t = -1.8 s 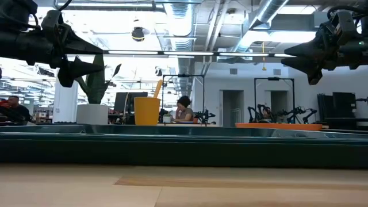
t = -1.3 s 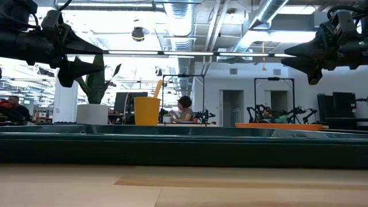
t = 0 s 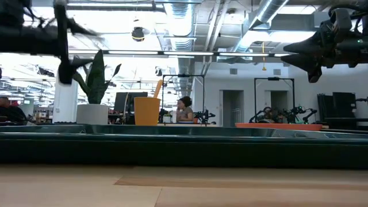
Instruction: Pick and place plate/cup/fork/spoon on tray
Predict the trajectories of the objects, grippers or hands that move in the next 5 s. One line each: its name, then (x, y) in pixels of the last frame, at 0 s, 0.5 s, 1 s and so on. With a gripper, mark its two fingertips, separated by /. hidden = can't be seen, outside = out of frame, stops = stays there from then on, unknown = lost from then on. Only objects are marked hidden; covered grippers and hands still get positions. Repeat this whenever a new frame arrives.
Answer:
spoon with wooden handle: (152, 103) (152, 103) (152, 103) (152, 103) (152, 103) (152, 103) (148, 103) (145, 97) (144, 64) (142, 6) hidden
yellow-orange cup: (147, 113) (147, 113) (147, 113) (147, 113) (147, 113) (147, 113) (142, 112) (137, 112) stops
robot's left gripper: (104, 56)/(104, 37) (129, 7)/outside (168, 47)/(175, 40) (165, 70)/(168, 63) (166, 84)/(167, 78) (159, 90)/(161, 86) (162, 87)/(162, 87) (160, 78)/(161, 78) (153, 44)/(153, 44) outside outside
robot's right gripper: (282, 50)/(280, 60) (283, 44)/(281, 57) (282, 47)/(281, 60) (282, 52)/(281, 65) (282, 53)/(281, 66) (282, 54)/(281, 67) (282, 54)/(281, 67) (282, 54)/(281, 67) (281, 52)/(281, 65) (282, 34)/(280, 48) (247, 29)/(249, 41)

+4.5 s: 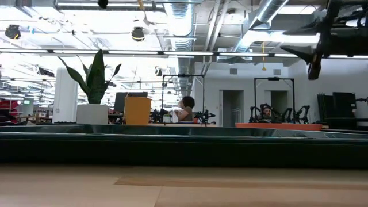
spoon with wooden handle: (142, 6) hidden hidden hidden hidden (191, 7) (181, 25) (164, 32) (162, 36) (162, 48) (138, 63)
robot's left gripper: outside outside outside outside outside (152, 5)/outside (166, 31)/(170, 14) (187, 54)/(191, 32) (188, 48)/(189, 40) (187, 48)/(187, 48) (175, 53)/(175, 53)
robot's right gripper: (282, 34)/(280, 48) (247, 29)/(249, 41) outside/(205, 12) outside/(190, 6) outside/(188, 0) (213, 17)/(213, 17) (210, 35)/(210, 35) (194, 40)/(194, 40) (193, 41)/(193, 41) (194, 36)/(194, 46) (219, 11)/(220, 33)

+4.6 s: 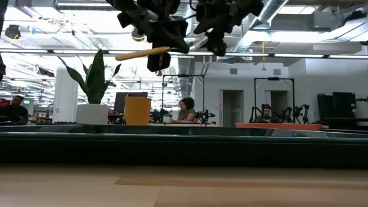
spoon with wooden handle: (162, 50) (133, 67) (104, 83) (81, 99) (61, 115) (49, 123) (43, 128) (39, 132) stops
robot's left gripper: (187, 52)/(187, 52) (164, 57)/(164, 57) (122, 84)/(122, 84) (106, 112)/(106, 112) (93, 125)/(93, 125) (82, 132)/(82, 132) (76, 139)/(88, 129) (51, 134)/(74, 119) (39, 115)/(63, 101) (74, 50)/(89, 35) (81, 50)/(95, 35)
robot's right gripper: (195, 32)/(196, 47) (224, 6)/(226, 28) (229, 0)/(231, 21) (227, 4)/(229, 25) (227, 4)/(229, 25) (227, 5)/(229, 25) (227, 5)/(229, 25) (227, 4)/(229, 24) (217, 27)/(222, 44) (258, 75)/(268, 76) (281, 120)/(291, 118)

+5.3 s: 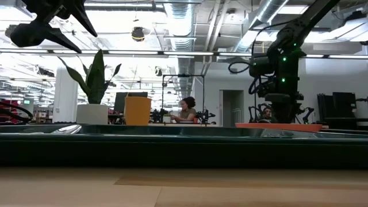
fork with pink handle: hidden hidden (267, 116) (243, 62) hidden hidden hidden hidden hidden hidden hidden
robot's left gripper: (82, 51)/(96, 38) (81, 53)/(94, 40) (82, 52)/(95, 38) (105, 31)/(117, 13) outside outside outside outside outside outside (170, 7)/(170, 7)
robot's right gripper: (281, 126)/(289, 124) (286, 134)/(288, 133) (278, 119)/(278, 119) (256, 77)/(256, 77) outside outside outside outside outside outside outside

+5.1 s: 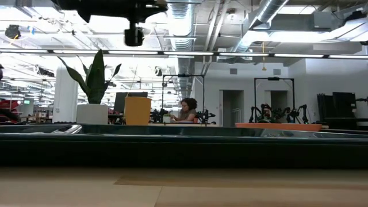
fork with pink handle: hidden (101, 26) (65, 84) (56, 109) (54, 116) (55, 115) (50, 108) (50, 122) (67, 67) (69, 91) (65, 110)
robot's left gripper: (167, 8)/(167, 8) (131, 58)/(131, 58) (104, 94)/(104, 94) (101, 100)/(101, 100) (99, 103)/(99, 103) (99, 104)/(99, 104) (97, 97)/(97, 97) (91, 112)/(91, 112) (107, 83)/(107, 83) (123, 92)/(123, 92) (101, 105)/(101, 105)

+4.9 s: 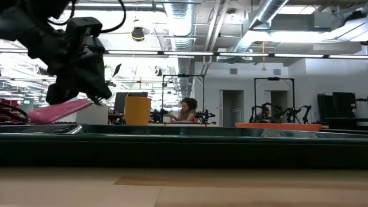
fork with pink handle: (68, 109) (55, 117) (60, 122) (66, 126) (71, 132) (74, 135) stops
robot's left gripper: (109, 97)/(109, 97) (104, 103)/(104, 103) (104, 107)/(104, 107) (103, 115)/(103, 114) (107, 118)/(108, 115) (118, 64)/(119, 59) (108, 28)/(108, 24) (103, 41)/(104, 38) (120, 70)/(122, 68) (138, 82)/(147, 78) (137, 104)/(146, 101)
robot's right gripper: outside outside outside outside outside (199, 11)/(205, 25) (154, 62)/(158, 64) (145, 85)/(147, 85) (185, 48)/(187, 53) (214, 4)/(216, 13) outside/(219, 6)

